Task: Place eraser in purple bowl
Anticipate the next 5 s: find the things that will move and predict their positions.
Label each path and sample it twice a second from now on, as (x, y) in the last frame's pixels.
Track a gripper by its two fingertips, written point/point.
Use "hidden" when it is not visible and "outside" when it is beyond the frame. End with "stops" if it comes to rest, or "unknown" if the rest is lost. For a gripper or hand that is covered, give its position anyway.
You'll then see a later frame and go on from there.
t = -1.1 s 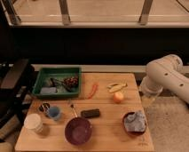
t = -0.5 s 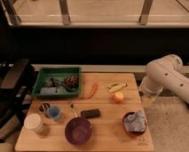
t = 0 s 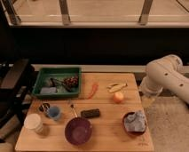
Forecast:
robot's right gripper: (144, 108)/(140, 90) (145, 108)/(140, 90) (145, 108)/(140, 90) (142, 102)/(137, 85) (126, 101)/(121, 85) (112, 107)/(106, 92) (109, 110)/(102, 96) (107, 114)/(100, 99) (104, 117)/(98, 103) (101, 120)/(96, 106) (97, 119)/(94, 110)

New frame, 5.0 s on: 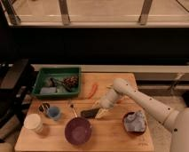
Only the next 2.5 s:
black eraser: (90, 114) (91, 113) (95, 108) (95, 108) (88, 118) (82, 126)
robot's right gripper: (97, 119)/(94, 110) (96, 115)/(96, 114) (101, 108)/(100, 106) (102, 104)/(101, 103) (96, 119)/(94, 113) (92, 134)/(84, 116)

